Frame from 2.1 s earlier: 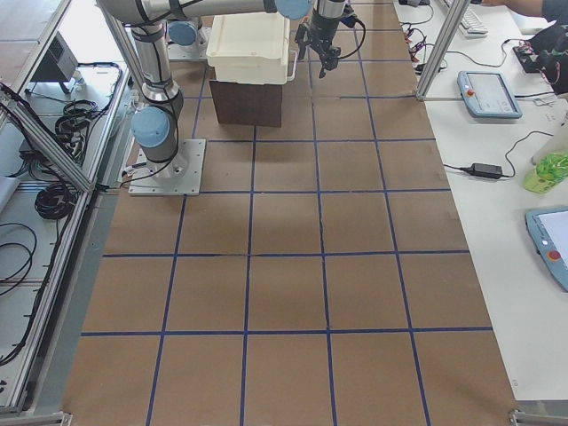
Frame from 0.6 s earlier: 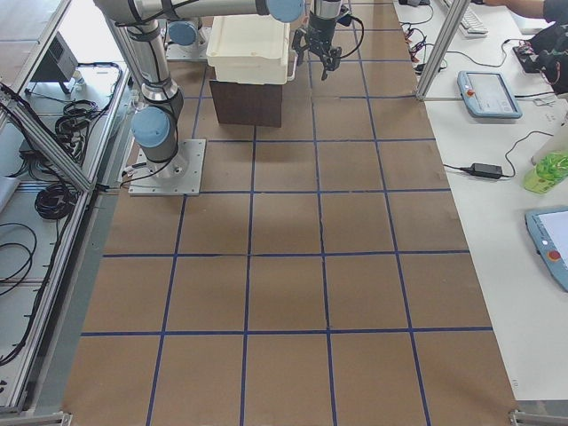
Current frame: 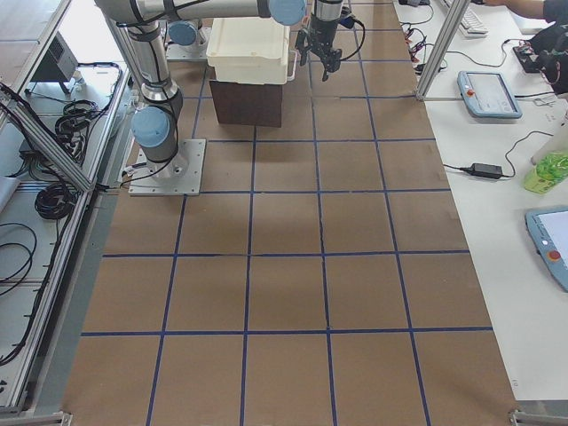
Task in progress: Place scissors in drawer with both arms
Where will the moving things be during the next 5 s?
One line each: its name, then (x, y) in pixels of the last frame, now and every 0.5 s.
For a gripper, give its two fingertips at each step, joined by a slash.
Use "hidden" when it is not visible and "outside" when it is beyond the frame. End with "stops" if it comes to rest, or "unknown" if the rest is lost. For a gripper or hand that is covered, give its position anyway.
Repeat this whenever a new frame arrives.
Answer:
robot's left gripper: outside outside outside outside outside/(296, 1) (313, 7)/(298, 13) (311, 17)/(294, 20) (311, 23)/(294, 23) (311, 27)/(294, 27) (312, 30)/(297, 31) (310, 30)/(300, 31)
robot's right gripper: (304, 66)/(324, 80) (314, 61)/(331, 77) (314, 55)/(323, 72) (312, 54)/(319, 71) (319, 57)/(330, 73) (327, 56)/(343, 70) (325, 57)/(345, 67) (308, 64)/(329, 73) (297, 63)/(317, 73) (291, 67)/(310, 77) (287, 71)/(306, 81)

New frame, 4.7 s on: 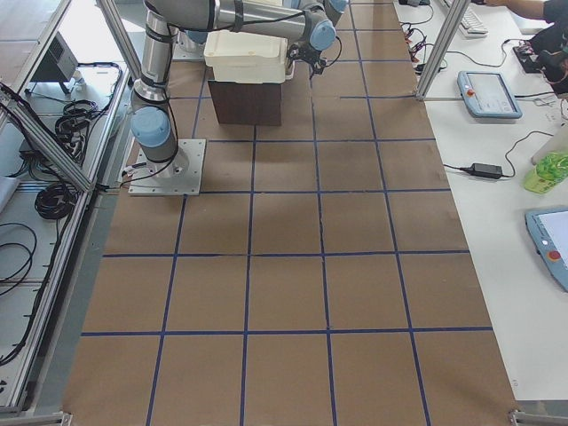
wooden drawer with white handle: (264, 71) (263, 71) (264, 71) (267, 71) (272, 71) (278, 71) (284, 71) (290, 71) (295, 71) (299, 72) (303, 72)
robot's left gripper: (312, 30)/(298, 31) (309, 30)/(302, 30) (309, 29)/(303, 30) (309, 29)/(303, 29) (310, 27)/(304, 28) (313, 21)/(307, 22) (316, 16)/(310, 17) (317, 13)/(311, 14) stops
robot's right gripper: (289, 68)/(309, 79) (286, 72)/(305, 82) (288, 73)/(307, 84) (294, 75)/(313, 85) (299, 75)/(318, 84) (305, 75)/(324, 84) (311, 76)/(330, 85) (318, 76)/(337, 85) (323, 76)/(342, 84) (327, 76)/(347, 85) (330, 76)/(350, 85)

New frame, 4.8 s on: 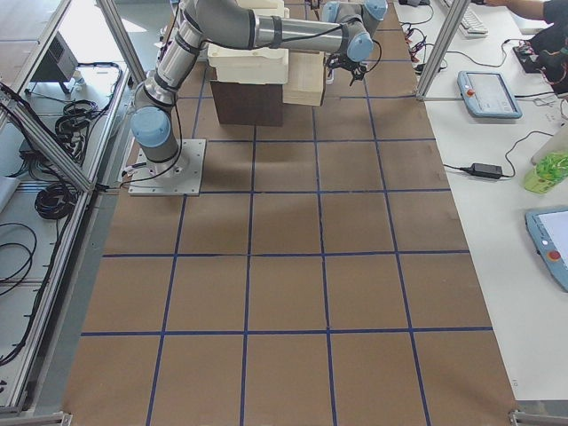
orange-handled scissors: (314, 6) (315, 6) (316, 6) (316, 6) hidden hidden hidden hidden (309, 55) (307, 62) (306, 68)
robot's left gripper: (317, 10)/(311, 11) (317, 9)/(311, 10) (317, 8)/(311, 9) (317, 8)/(311, 9) (318, 2)/(312, 2) (323, 3)/(316, 4) (317, 25)/(309, 26) (315, 45)/(308, 46) (313, 56)/(306, 56) (310, 62)/(303, 61) (312, 63)/(298, 62)
robot's right gripper: (329, 76)/(349, 85) (332, 77)/(351, 85) (335, 78)/(354, 86) (336, 73)/(356, 81) (336, 68)/(357, 76) (337, 57)/(360, 67) (315, 64)/(334, 81) (314, 71)/(324, 90) (317, 66)/(323, 85) (316, 61)/(322, 79) (315, 60)/(321, 78)

